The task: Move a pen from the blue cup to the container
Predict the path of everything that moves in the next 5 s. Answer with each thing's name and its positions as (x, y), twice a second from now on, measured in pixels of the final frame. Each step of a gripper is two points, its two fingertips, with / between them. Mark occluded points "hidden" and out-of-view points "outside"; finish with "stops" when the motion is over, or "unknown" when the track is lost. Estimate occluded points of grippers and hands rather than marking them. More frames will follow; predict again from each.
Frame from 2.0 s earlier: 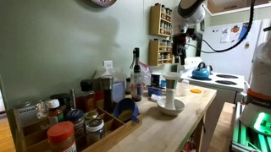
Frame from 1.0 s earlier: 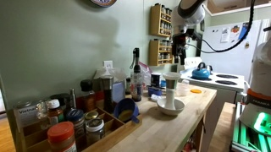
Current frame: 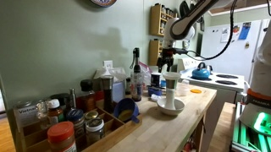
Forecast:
black pen: (156, 87) (156, 87) (156, 87) (156, 87) (156, 87) (156, 87) (155, 87) (155, 85) (155, 76) (158, 73) (164, 70)
gripper: (168, 71)/(160, 72) (163, 75)/(156, 75) (160, 78)/(154, 81) (159, 83)/(153, 86) (158, 85)/(152, 88) (157, 87)/(152, 89) (154, 87)/(152, 88) (153, 86)/(152, 86) (153, 79)/(152, 79) (156, 77)/(155, 77) (159, 70)/(158, 70)

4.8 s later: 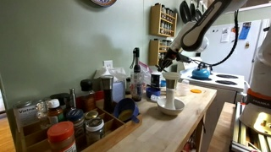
black pen: (162, 69) (167, 70) (171, 71) (175, 72) (179, 74) (182, 77) (184, 78) (187, 77) (189, 75) (191, 76) (190, 79)
gripper: (160, 72)/(158, 71) (162, 69)/(161, 69) (174, 71)/(173, 71) (174, 71)/(172, 71) (182, 78)/(181, 79) (183, 80)/(181, 80) (185, 79)/(184, 79) (188, 78)/(187, 78) (192, 77)/(193, 78) (193, 77)/(193, 78) (192, 80)/(192, 81)

